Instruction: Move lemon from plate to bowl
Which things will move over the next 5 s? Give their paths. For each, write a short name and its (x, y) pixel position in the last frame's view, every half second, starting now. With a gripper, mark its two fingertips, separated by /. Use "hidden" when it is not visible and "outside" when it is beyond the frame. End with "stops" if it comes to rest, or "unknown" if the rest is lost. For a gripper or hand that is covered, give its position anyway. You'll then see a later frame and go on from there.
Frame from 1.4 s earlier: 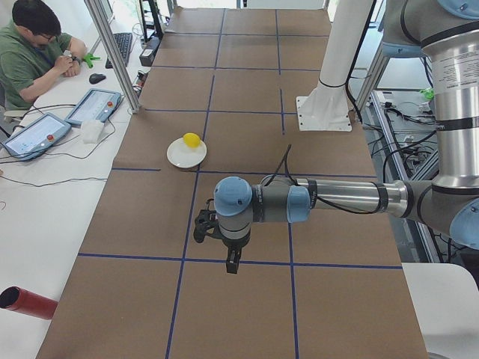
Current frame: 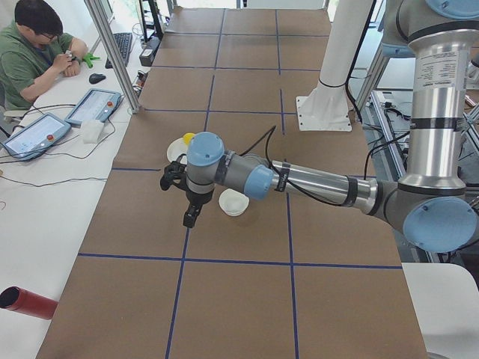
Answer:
yellow lemon: (192, 140) (192, 140) (192, 140) (192, 140) (192, 140) (192, 140) (192, 140) (191, 141) (188, 148) (185, 156) (199, 173)
black robot gripper: (188, 227)/(194, 217) (181, 182)/(186, 174) (177, 149)/(181, 142) (182, 144)/(185, 138) (187, 140)/(189, 135) (187, 142)/(190, 137) (187, 145)/(190, 139) (187, 148)/(190, 142) (184, 156)/(187, 148) (181, 163)/(185, 155) (197, 181)/(200, 172)

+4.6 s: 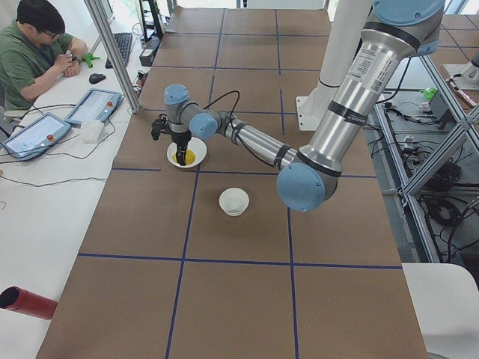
yellow lemon: (184, 157) (202, 175) (219, 194) (229, 199) (234, 203) (234, 204) (234, 204) hidden hidden hidden hidden
black robot gripper: (181, 165)/(184, 156) (200, 184)/(202, 175) (219, 203)/(221, 193) (228, 207)/(230, 197) (234, 210)/(235, 201) (222, 227)/(225, 217) (211, 244)/(215, 233) (214, 257)/(218, 246) (222, 268)/(226, 257) (220, 265)/(224, 254) (218, 263)/(221, 252)

